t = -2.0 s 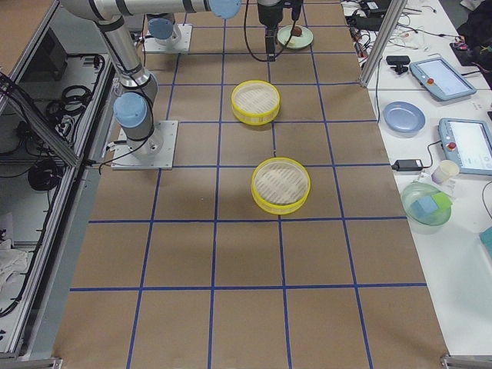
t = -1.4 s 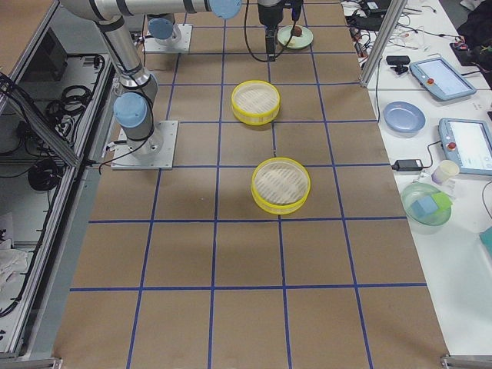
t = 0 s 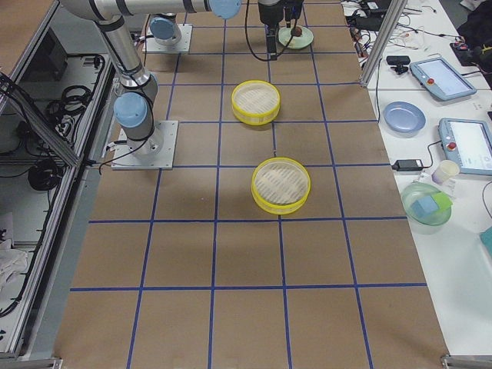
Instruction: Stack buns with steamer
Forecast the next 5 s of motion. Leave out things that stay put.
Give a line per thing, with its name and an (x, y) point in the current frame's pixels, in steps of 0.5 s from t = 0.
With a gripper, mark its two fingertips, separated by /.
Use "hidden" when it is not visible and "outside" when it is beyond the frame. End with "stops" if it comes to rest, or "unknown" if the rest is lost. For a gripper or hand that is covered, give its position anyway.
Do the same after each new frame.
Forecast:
yellow steamer tray: (281, 185) (281, 185) (281, 185) (281, 185) (281, 185) (281, 185) (280, 186) (279, 183) (276, 152) (272, 125) (265, 104)
white bun: (291, 40) hidden hidden hidden (291, 40) (295, 35) (289, 43) (281, 52) hidden hidden hidden
robot's left gripper: (291, 20)/(289, 27) (289, 34)/(288, 40) (289, 38)/(288, 42) (290, 38)/(289, 42) (291, 40)/(290, 43) (295, 33)/(295, 34) (296, 30)/(296, 30) (278, 54)/(278, 54) (258, 75)/(258, 75) (254, 77)/(254, 79) (263, 62)/(265, 69)
robot's right gripper: (276, 45)/(274, 60) (276, 45)/(275, 61) (276, 87)/(277, 104) (282, 156)/(287, 177) (285, 188)/(291, 208) (286, 201)/(291, 217) (286, 209)/(288, 213) (286, 209)/(287, 211) (281, 181)/(282, 183) (278, 134)/(279, 136) (265, 116)/(265, 118)

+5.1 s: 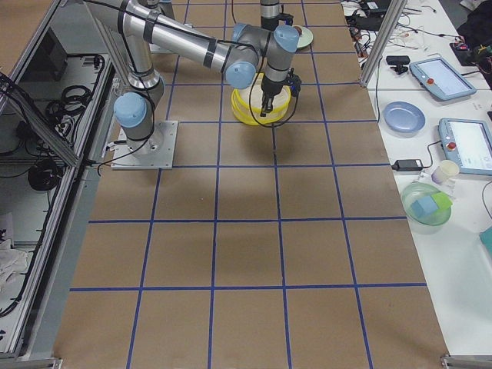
yellow steamer tray: (264, 98) (261, 96) (259, 93) (257, 93) stops
brown bun: (296, 32) (296, 32) (296, 32) (296, 32) (296, 32) (296, 32) (298, 29) (287, 41) (271, 59) (260, 71) (258, 76)
robot's left gripper: (271, 52)/(273, 60) (289, 23)/(289, 31) (291, 13)/(290, 22) (296, 21)/(294, 30) (297, 26)/(295, 35) (295, 32)/(294, 36) (297, 29)/(297, 31) (293, 41)/(293, 42) (268, 65)/(268, 66) (258, 72)/(259, 73) (255, 67)/(258, 73)
robot's right gripper: (262, 114)/(262, 115) (259, 102)/(259, 103) (258, 103)/(258, 105) (257, 105)/(257, 107) (256, 107)/(256, 108) (253, 108)/(253, 109) (263, 91)/(263, 101) (277, 49)/(277, 65) (274, 32)/(274, 48) (270, 33)/(270, 49) (269, 30)/(269, 45)

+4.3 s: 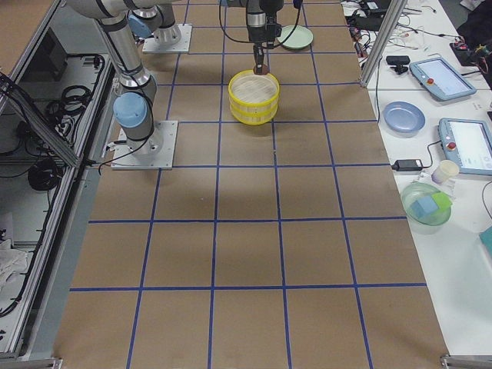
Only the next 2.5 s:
brown bun: (261, 69) (259, 74) (256, 78) stops
robot's left gripper: (260, 71)/(260, 72) (256, 71)/(257, 74) (263, 55)/(267, 64) (276, 23)/(279, 32) outside outside

